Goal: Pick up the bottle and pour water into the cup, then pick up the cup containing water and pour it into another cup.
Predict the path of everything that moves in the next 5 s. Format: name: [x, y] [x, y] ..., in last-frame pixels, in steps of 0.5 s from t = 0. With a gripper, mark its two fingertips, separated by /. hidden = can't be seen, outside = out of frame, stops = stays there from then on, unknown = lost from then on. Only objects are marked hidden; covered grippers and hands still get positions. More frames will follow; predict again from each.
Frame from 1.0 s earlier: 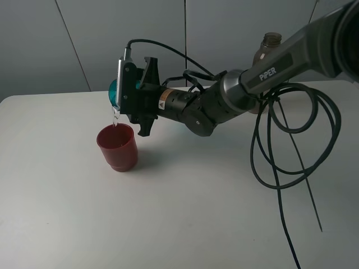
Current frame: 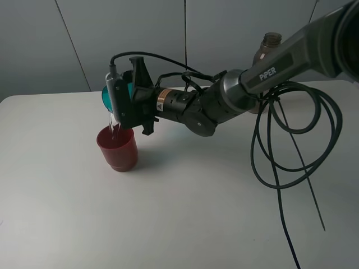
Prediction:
teal translucent cup: [124, 94] [122, 93] [121, 91] [119, 91] [119, 88] [128, 70] [160, 75] [179, 87] [181, 96] [182, 103] [184, 103]
black robot gripper: [123, 109]/[117, 80] [124, 107]/[112, 80] [126, 105]/[108, 80] [127, 101]/[101, 81] [125, 97]/[104, 79] [118, 80]/[131, 61] [145, 80]/[167, 68] [163, 88]/[187, 81] [165, 97]/[189, 91] [166, 103]/[190, 97] [167, 109]/[196, 98]

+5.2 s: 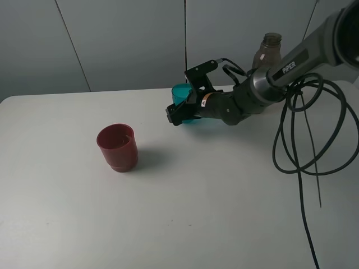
black robot gripper: [168, 112]/[199, 99] [191, 116]/[217, 101] [219, 109]/[227, 90] outside outside outside outside outside outside outside outside

